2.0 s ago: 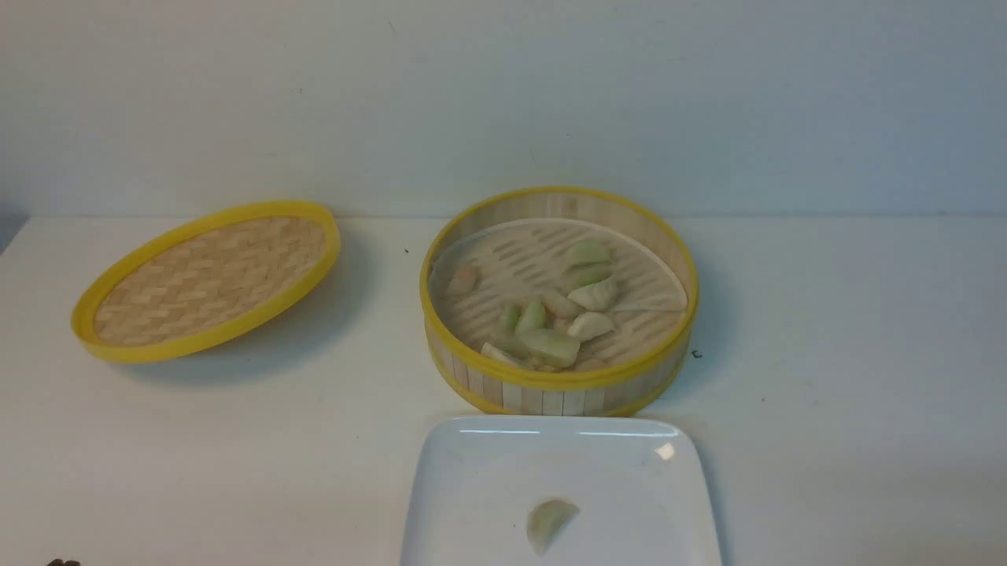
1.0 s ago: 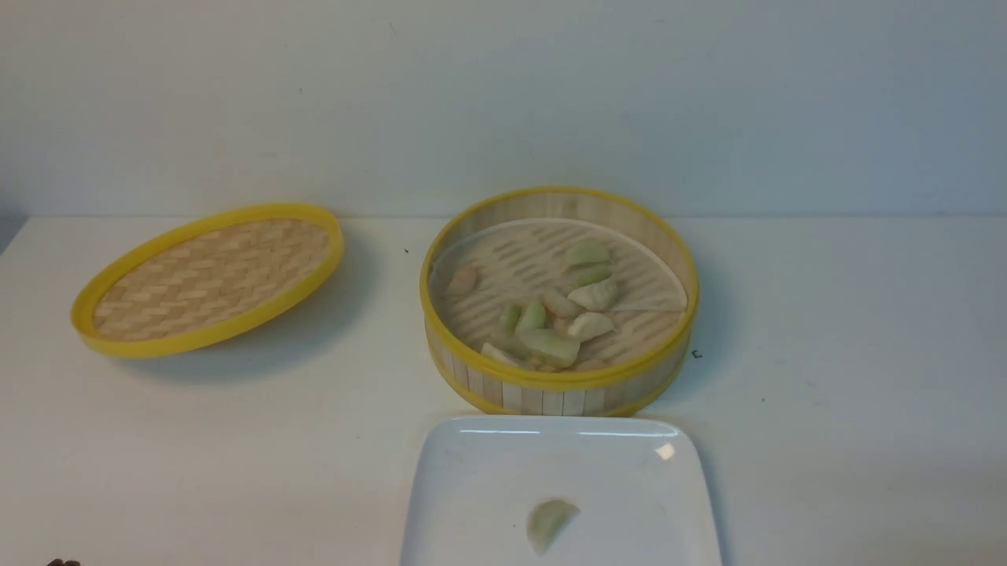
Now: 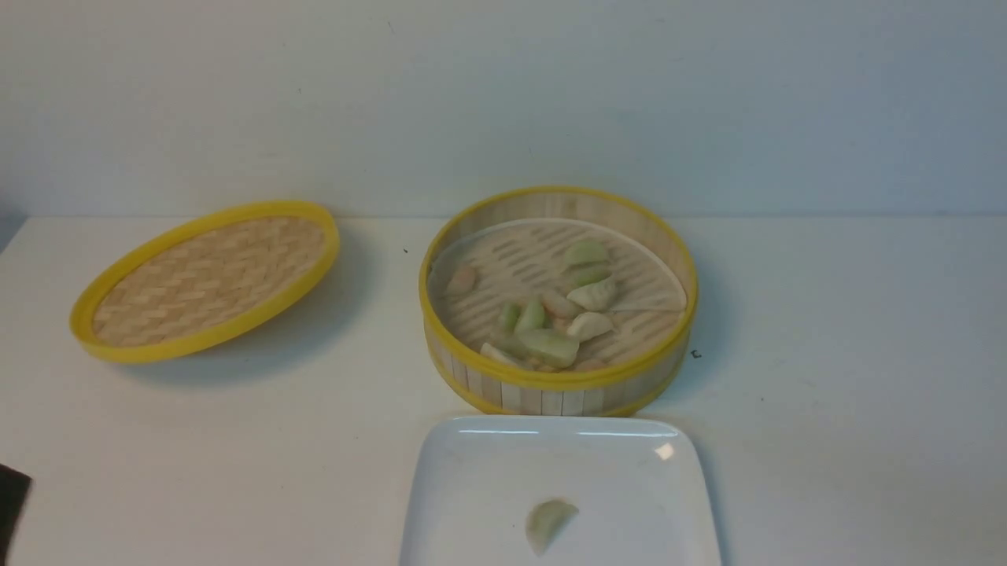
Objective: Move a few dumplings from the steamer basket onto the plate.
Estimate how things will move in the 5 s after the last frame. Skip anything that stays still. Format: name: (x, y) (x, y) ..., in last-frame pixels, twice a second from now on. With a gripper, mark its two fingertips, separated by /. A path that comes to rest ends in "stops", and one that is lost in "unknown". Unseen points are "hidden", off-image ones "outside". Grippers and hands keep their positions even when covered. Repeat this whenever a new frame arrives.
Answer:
pink dumpling: (463, 280) (463, 280) (463, 280) (463, 280) (463, 280) (461, 280) (460, 299) (472, 384) (484, 470) (491, 510) (483, 530)
robot's left gripper: (35, 490)/(35, 490) outside (340, 240)/(340, 240) (479, 238)/(479, 238) (480, 234)/(483, 236) (455, 258)/(491, 277) (474, 271)/(485, 278) (535, 178)/(548, 185) (506, 453)/(520, 464) (503, 467)/(537, 491) (429, 324)/(432, 325)
robot's right gripper: outside outside outside outside outside outside outside outside outside outside (872, 238)/(873, 238)

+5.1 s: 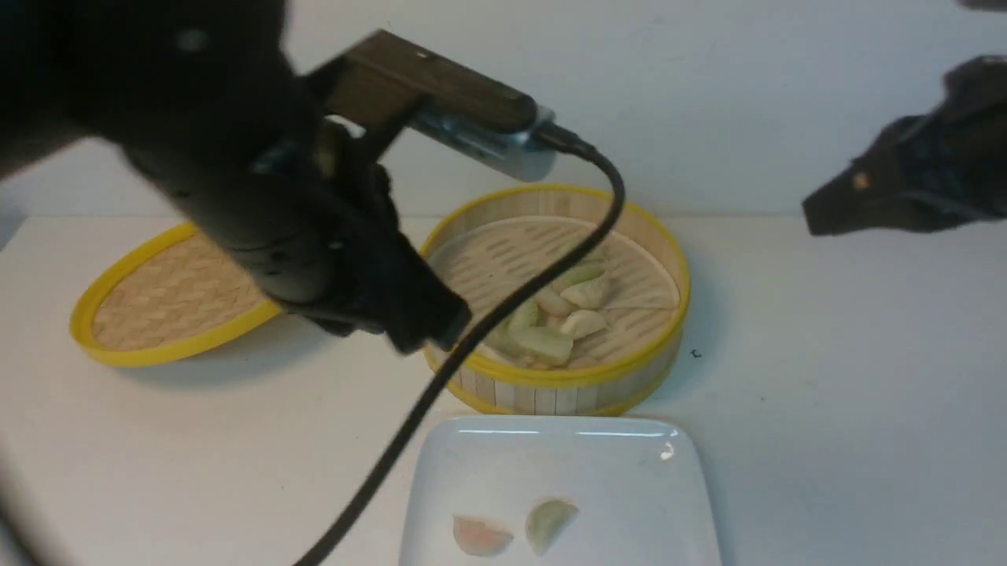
white dumpling: (584, 324) (584, 324) (574, 330) (577, 330) (584, 327) (577, 329) (576, 330) (592, 424) (607, 518) (606, 543) (606, 542)
robot's left gripper: (385, 315)/(385, 315) (224, 471)/(224, 471) (164, 488)/(164, 488) (161, 485)/(161, 485) (177, 459)/(177, 459) (174, 464)/(174, 464) (167, 475)/(167, 475) (170, 470)/(170, 470) (195, 431)/(195, 431) (186, 446)/(186, 446) (148, 501)/(148, 501)
robot's right gripper: (811, 219)/(811, 219) (605, 281)/(633, 261) (572, 336)/(612, 306) (587, 327)/(609, 313) (618, 254)/(620, 254) (580, 324)/(613, 301) (584, 328)/(604, 314) (632, 316)/(655, 303) (601, 530)/(619, 516) (581, 388)/(627, 351) (577, 274)/(620, 251)

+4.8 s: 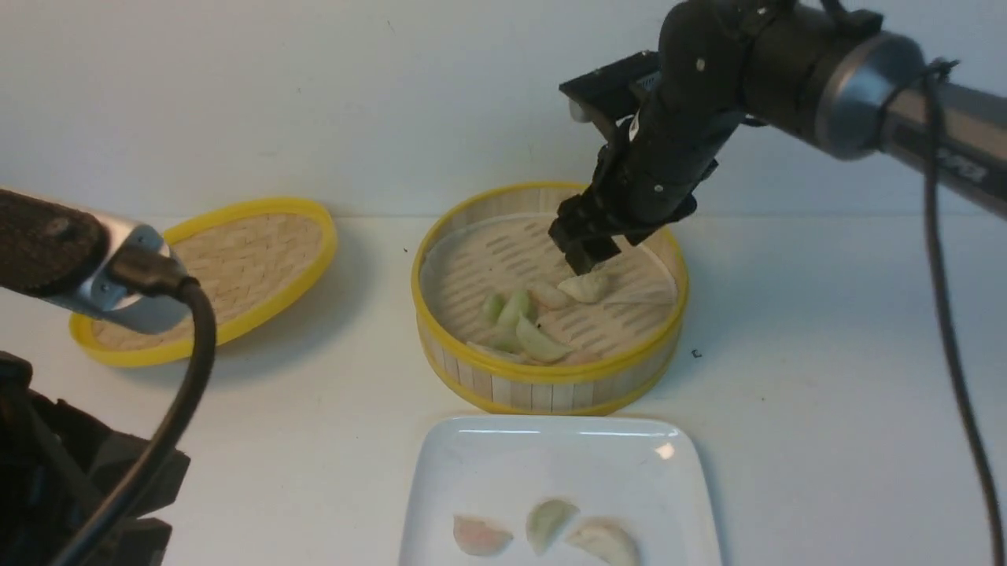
white pleated dumpling: (585, 286) (588, 285) (588, 289) (636, 319) (659, 360) (645, 420) (632, 479) (626, 503) stops
robot's left gripper: (169, 472)/(169, 472) (141, 511)/(141, 511) (143, 513)/(143, 513) (147, 518)/(147, 518) (168, 490)/(168, 490) (185, 487)/(185, 487) (221, 428)/(221, 428) (220, 444)/(220, 444) (265, 350)/(265, 350) (364, 318)/(364, 318) (208, 332)/(208, 332)
robot's right gripper: (576, 263)/(623, 239) (562, 285)/(603, 264) (567, 291)/(601, 274) (590, 221)/(629, 203) (630, 433)/(670, 408) (608, 494)/(647, 466) (616, 416)/(667, 385) (621, 383)/(670, 355) outside outside outside

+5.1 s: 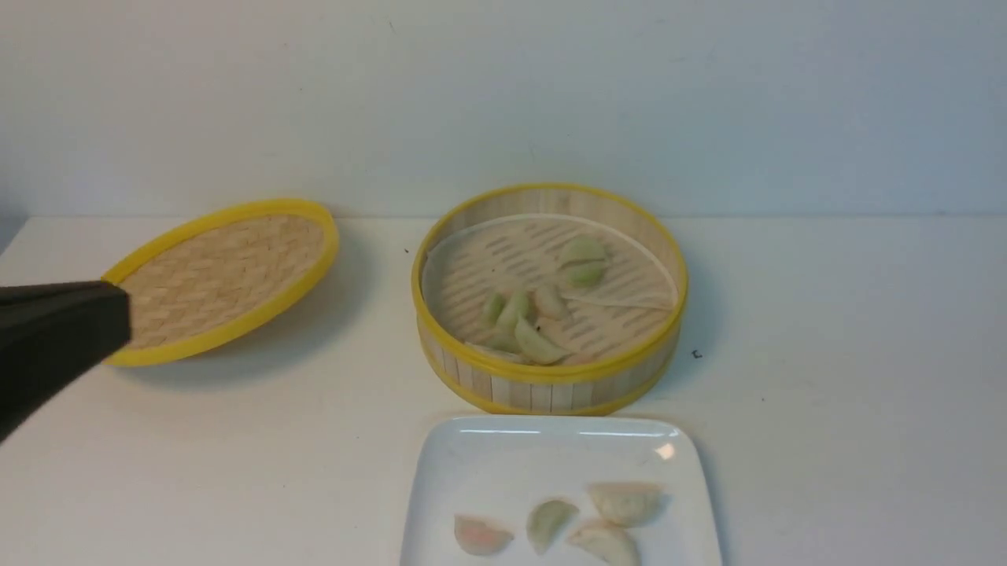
robot's left gripper: (138, 320)/(138, 320) outside (10, 410)/(10, 410) outside stops

